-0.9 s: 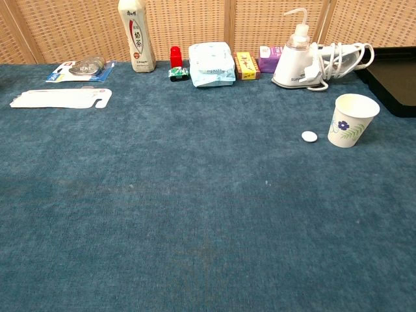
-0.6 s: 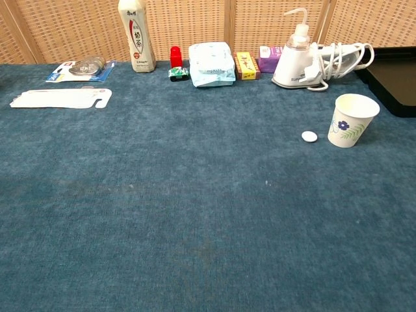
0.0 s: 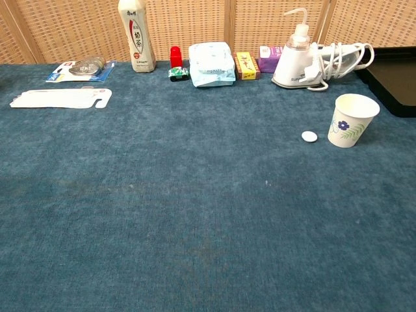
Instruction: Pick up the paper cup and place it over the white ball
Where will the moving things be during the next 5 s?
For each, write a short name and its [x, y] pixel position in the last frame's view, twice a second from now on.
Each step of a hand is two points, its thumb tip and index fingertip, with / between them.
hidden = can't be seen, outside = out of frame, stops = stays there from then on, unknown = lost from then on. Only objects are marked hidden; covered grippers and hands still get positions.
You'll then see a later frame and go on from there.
white paper cup with floral print: [351, 121] [351, 121] [351, 121] [351, 121] [351, 121] [349, 122] [340, 120] [313, 129] [301, 143] [311, 148] [312, 148]
five-fingered robot hand: outside [378, 108]/[358, 62] [349, 110]/[330, 67] [345, 116]/[328, 82] [347, 121]/[333, 91] [345, 122]/[339, 100] [337, 116]/[334, 94] [316, 120]/[310, 101] [309, 133]/[296, 112] [325, 132]/[306, 99] [322, 149]/[298, 118]

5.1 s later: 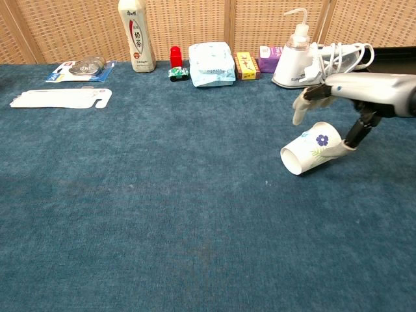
white paper cup with floral print: [312, 148] [313, 148] [313, 149] [312, 148] [302, 136] [292, 116] [291, 107] [299, 113] [306, 122] [317, 128] [316, 127]
five-fingered robot hand: [320, 154]/[296, 123] [304, 162]/[278, 132] [308, 167]/[284, 139] [305, 166]/[285, 141] [292, 143]/[277, 118] [282, 113]/[275, 89] [283, 98]/[282, 77] [291, 105]/[290, 85] [299, 109]/[297, 91] [307, 97]/[303, 82] [319, 83]/[315, 69]

